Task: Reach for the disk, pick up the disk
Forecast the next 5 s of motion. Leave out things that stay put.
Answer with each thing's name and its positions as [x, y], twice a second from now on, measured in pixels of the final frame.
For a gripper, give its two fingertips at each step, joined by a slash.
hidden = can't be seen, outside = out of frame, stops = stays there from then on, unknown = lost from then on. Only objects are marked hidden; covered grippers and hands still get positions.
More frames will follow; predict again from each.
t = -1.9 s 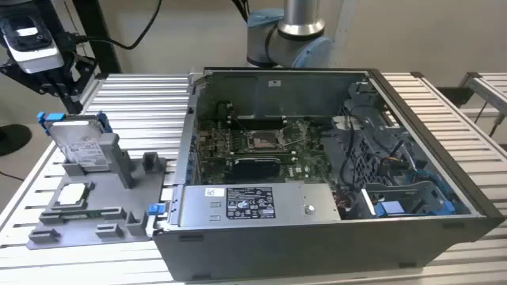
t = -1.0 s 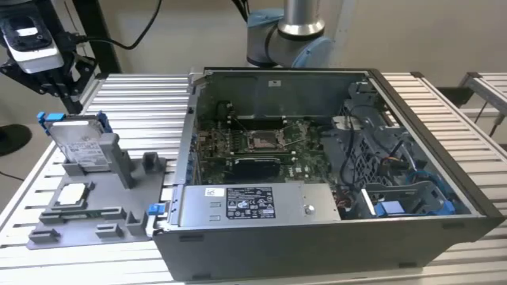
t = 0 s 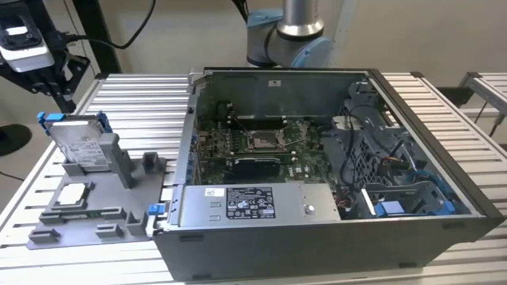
gripper: [72, 112]/[72, 112] [63, 109]/[63, 109] [61, 105]/[61, 105] [58, 105]/[58, 105] [53, 105]/[53, 105] [50, 105]/[50, 105] stops

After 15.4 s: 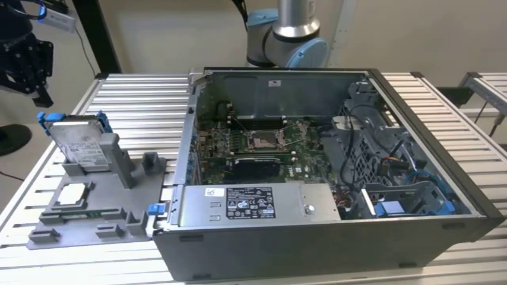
gripper: [48, 107]/[48, 107] [49, 107]/[49, 107] [48, 107]/[48, 107] [60, 87]/[27, 116] [60, 87]/[27, 116] [60, 87]/[27, 116] [60, 88]/[27, 117] [62, 91]/[30, 120] [64, 95]/[33, 124] [67, 99]/[36, 128] [69, 102]/[40, 132]

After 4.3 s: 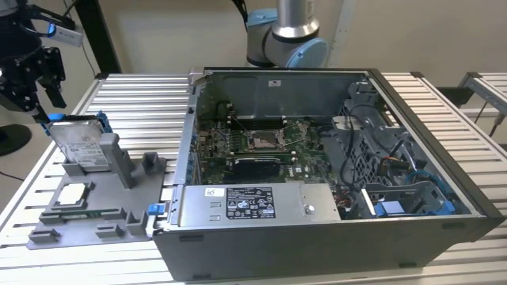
gripper: [66, 97]/[35, 127] [68, 101]/[39, 130] [71, 104]/[42, 134] [72, 108]/[45, 137] [74, 111]/[48, 141] [76, 115]/[51, 144] [79, 118]/[54, 148] [81, 122]/[57, 151] [82, 124]/[58, 153] stops

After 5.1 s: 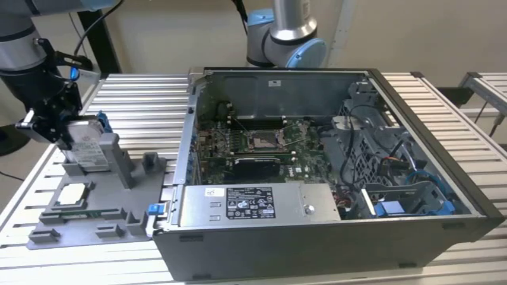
hard disk in blue caddy: [82, 142] [82, 142] [82, 141] [83, 140] [83, 140] [83, 140] [83, 140] [83, 140] [83, 139] [81, 135] [80, 132]
gripper: [83, 124]/[60, 154] [83, 125]/[61, 155] [84, 125]/[61, 155] [76, 144]/[76, 144] [76, 144]/[76, 144] [76, 144]/[76, 144] [76, 144]/[76, 144] [76, 144]/[76, 144] [75, 142]/[75, 142] [72, 138]/[72, 138] [70, 134]/[70, 134]

